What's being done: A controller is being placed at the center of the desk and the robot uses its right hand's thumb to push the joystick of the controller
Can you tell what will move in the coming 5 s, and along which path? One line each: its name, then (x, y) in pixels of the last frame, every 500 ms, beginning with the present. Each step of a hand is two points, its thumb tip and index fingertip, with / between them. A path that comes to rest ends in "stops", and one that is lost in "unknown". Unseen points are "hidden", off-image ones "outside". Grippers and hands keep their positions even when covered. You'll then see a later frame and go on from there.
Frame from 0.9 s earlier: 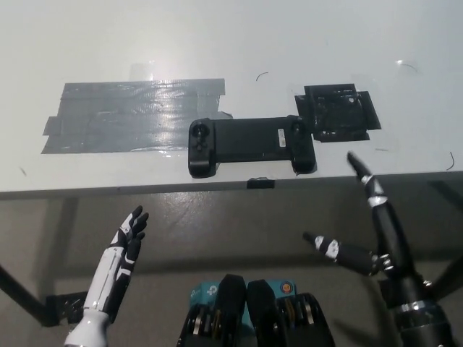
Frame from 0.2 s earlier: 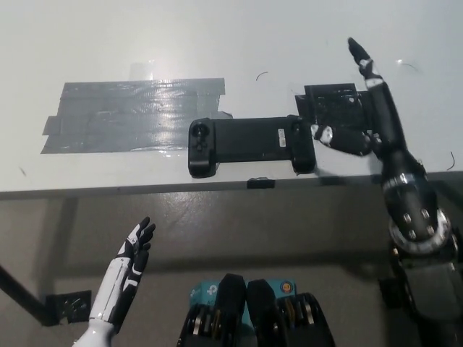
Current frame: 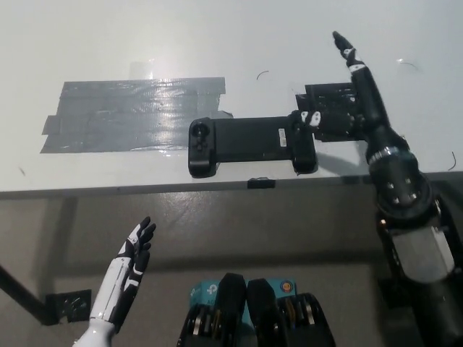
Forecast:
left robot hand: (146, 251)/(148, 216) (147, 248)/(149, 213) (149, 245)/(150, 210) (150, 244)/(149, 208) (149, 243)/(147, 207) (147, 241)/(147, 206) (146, 239)/(146, 205) (146, 239)/(147, 205) (146, 235)/(147, 200) (147, 229)/(147, 195) (149, 230)/(147, 195)
right robot hand: (291, 115)/(334, 32) (284, 124)/(325, 56) (279, 130)/(320, 78) (281, 130)/(325, 82) (286, 127)/(329, 80) (297, 119)/(339, 76) (301, 117)/(349, 68) (310, 75)/(378, 25) (311, 118)/(381, 48) (302, 221)/(355, 130) (294, 259)/(333, 181)

